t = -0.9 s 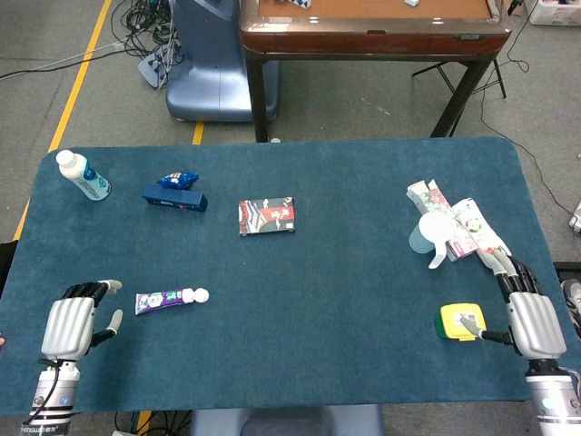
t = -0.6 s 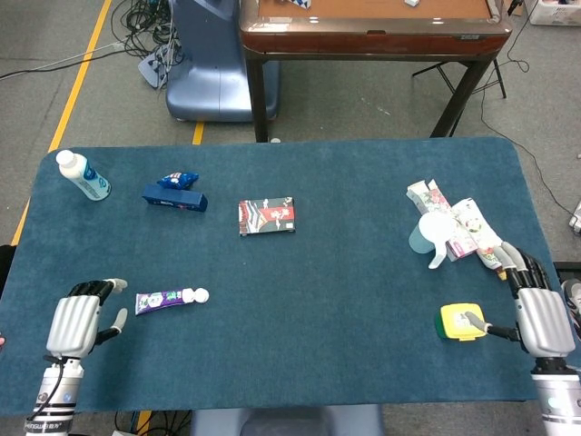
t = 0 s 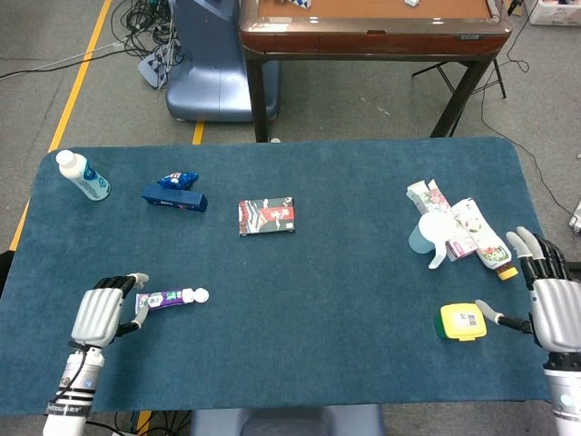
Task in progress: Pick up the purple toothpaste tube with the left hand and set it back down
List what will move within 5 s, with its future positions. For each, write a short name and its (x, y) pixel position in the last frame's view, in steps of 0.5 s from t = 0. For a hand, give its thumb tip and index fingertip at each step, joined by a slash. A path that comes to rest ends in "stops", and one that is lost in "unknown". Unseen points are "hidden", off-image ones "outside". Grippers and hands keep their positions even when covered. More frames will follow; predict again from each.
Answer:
purple toothpaste tube: (169, 299) (169, 299) (167, 300) (166, 297) (164, 294) (164, 293) (187, 286) (229, 284) (250, 285) (264, 294) (272, 299)
left robot hand: (146, 307)/(148, 278) (177, 318)/(178, 282) (175, 312)/(176, 282) (168, 307)/(167, 280) (166, 304)/(166, 281) (166, 302)/(166, 283) (183, 297)/(185, 276) (213, 304)/(225, 277) (234, 306)/(244, 278) (251, 311)/(258, 285) (264, 313)/(268, 290)
right robot hand: (477, 302)/(507, 234) (487, 311)/(521, 243) (492, 316)/(528, 249) (489, 318)/(524, 249) (491, 320)/(528, 252) (486, 318)/(520, 250) (443, 316)/(467, 243) (363, 325)/(366, 240) (295, 333)/(285, 244) (261, 329)/(247, 244) (236, 327)/(220, 245)

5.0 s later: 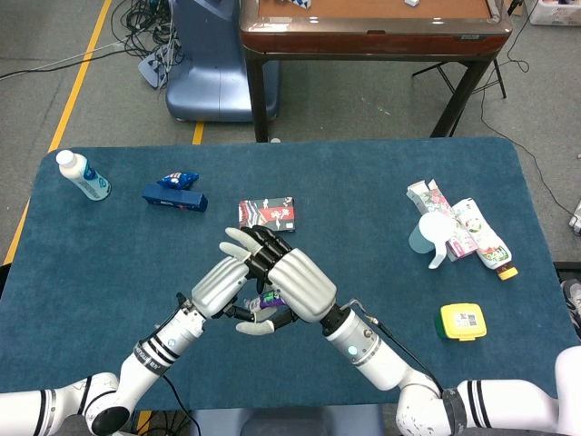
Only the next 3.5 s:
purple toothpaste tube: (272, 299) (272, 298) (271, 298) (271, 297) (263, 294) (229, 292) (198, 294) (191, 294)
left robot hand: (264, 313)/(268, 290) (265, 312)/(269, 289) (265, 312)/(268, 288) (265, 310)/(268, 287) (259, 306)/(261, 285) (228, 301)/(232, 282) (199, 303)/(210, 277) (177, 292)/(186, 256)
right robot hand: (236, 327)/(220, 245) (231, 324)/(217, 243) (230, 322)/(215, 243) (230, 322)/(216, 242) (246, 314)/(234, 233) (293, 297)/(285, 216) (336, 286)/(334, 207) (377, 280)/(385, 207)

